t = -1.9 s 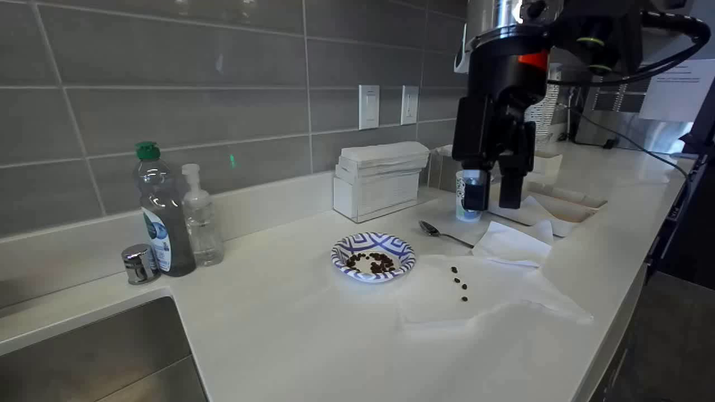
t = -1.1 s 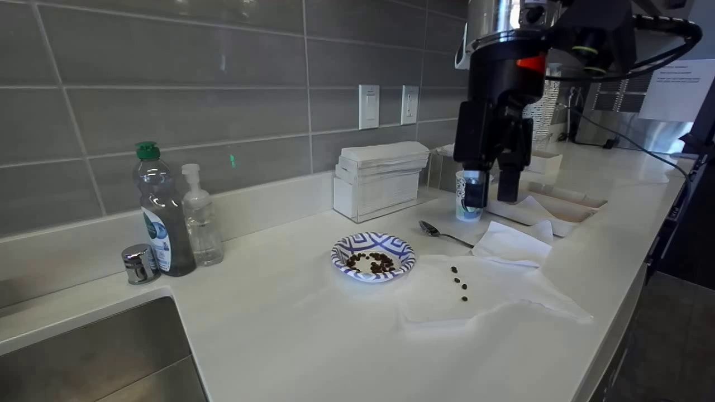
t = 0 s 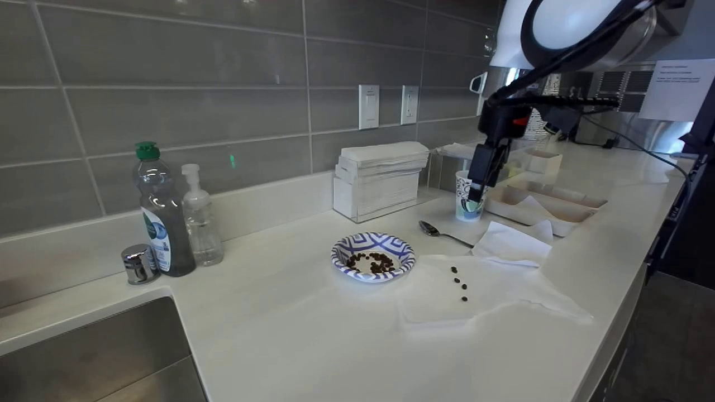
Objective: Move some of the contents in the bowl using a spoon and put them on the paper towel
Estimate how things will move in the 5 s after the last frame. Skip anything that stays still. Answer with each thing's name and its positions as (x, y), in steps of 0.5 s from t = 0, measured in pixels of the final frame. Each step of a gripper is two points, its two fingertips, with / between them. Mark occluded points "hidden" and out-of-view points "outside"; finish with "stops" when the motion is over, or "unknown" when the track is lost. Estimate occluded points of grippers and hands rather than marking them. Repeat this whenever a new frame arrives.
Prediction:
metal spoon: (445, 234) (445, 234) (445, 234) (445, 234) (445, 234) (445, 234) (445, 234) (444, 235) (443, 235) (442, 236) (447, 217)
gripper: (489, 186)/(475, 200) (486, 216)/(474, 233) (484, 221)/(472, 238) (470, 222)/(456, 239) (458, 227)/(442, 242) (454, 232)/(444, 242) (453, 234)/(449, 239) (453, 236)/(449, 242) (449, 236)/(445, 241) (447, 238)/(446, 239) (446, 218)/(446, 220)

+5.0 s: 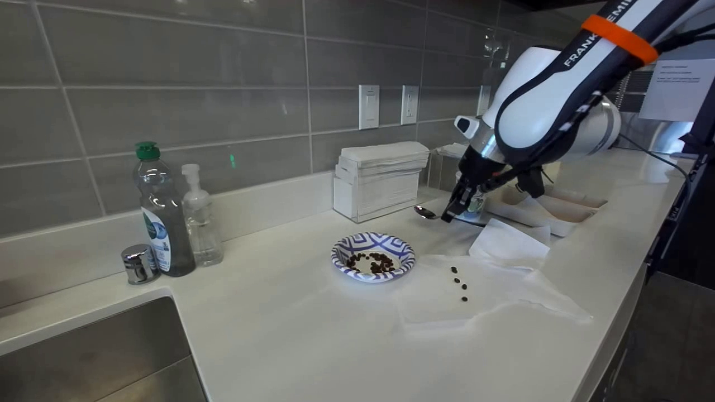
metal spoon: (447, 217) (431, 201) (422, 201) (410, 209) (402, 223) (395, 233) (385, 242) (379, 247) (373, 251) (374, 254) (379, 256)
few coffee beans: (380, 266) (380, 266) (380, 266) (380, 266) (380, 266) (380, 266) (380, 266) (376, 269) (372, 273) stops
gripper: (446, 218)/(446, 220) (431, 200)/(431, 202) (419, 202)/(420, 205) (412, 207)/(413, 210) (399, 226)/(400, 229) (395, 231)/(397, 234) (387, 241)/(389, 244) (380, 246)/(382, 248) (372, 250)/(374, 253) stops

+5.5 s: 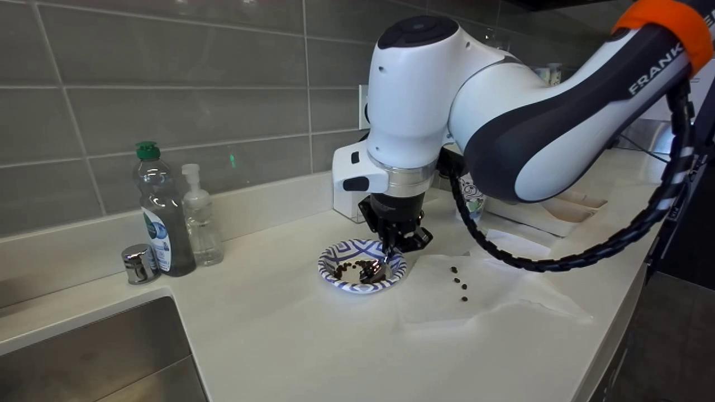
metal spoon: (383, 258) (382, 258) (378, 260) (371, 264) (368, 266) (367, 265) (363, 262) (371, 241) (418, 207) (478, 207) (509, 237)
few coffee beans: (368, 277) (367, 277) (363, 279) (355, 281) (345, 283) (339, 279) (333, 272) (341, 252) (389, 217) (448, 218) (478, 249)
gripper: (387, 249)/(391, 252) (388, 249)/(392, 251) (383, 253)/(386, 256) (374, 260)/(377, 262) (368, 266)/(371, 268) (366, 267)/(368, 270) (364, 262)/(365, 265) (369, 244)/(371, 246) (417, 208)/(419, 211) (476, 210)/(478, 212) (506, 238)/(509, 241)

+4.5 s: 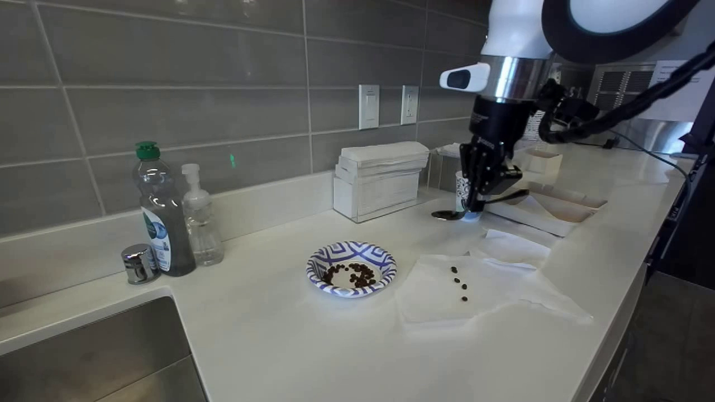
metal spoon: (476, 205) (507, 235) (507, 236) (505, 235) (503, 234) (503, 231) (503, 229) (489, 223) (464, 213) (425, 213) (390, 229)
few coffee beans: (446, 216) (476, 247) (479, 252) (479, 256) (478, 261) (472, 274) (468, 281) stops
gripper: (473, 207)/(475, 210) (505, 238)/(508, 241) (507, 237)/(510, 240) (505, 238)/(509, 241) (499, 235)/(502, 238) (499, 237)/(502, 239) (500, 228)/(504, 231) (491, 223)/(493, 225) (465, 212)/(466, 214) (421, 213)/(421, 215) (383, 228)/(382, 231)

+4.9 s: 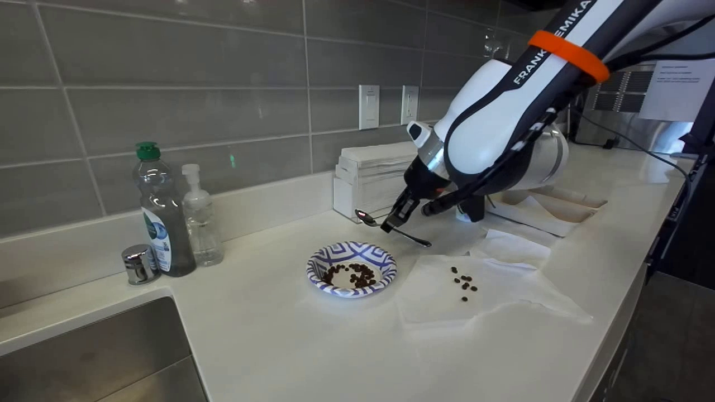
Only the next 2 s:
gripper: (387, 227)/(386, 229) (384, 231)/(383, 233) (391, 234)/(390, 236) (397, 235)/(392, 247) (402, 217)/(397, 236)

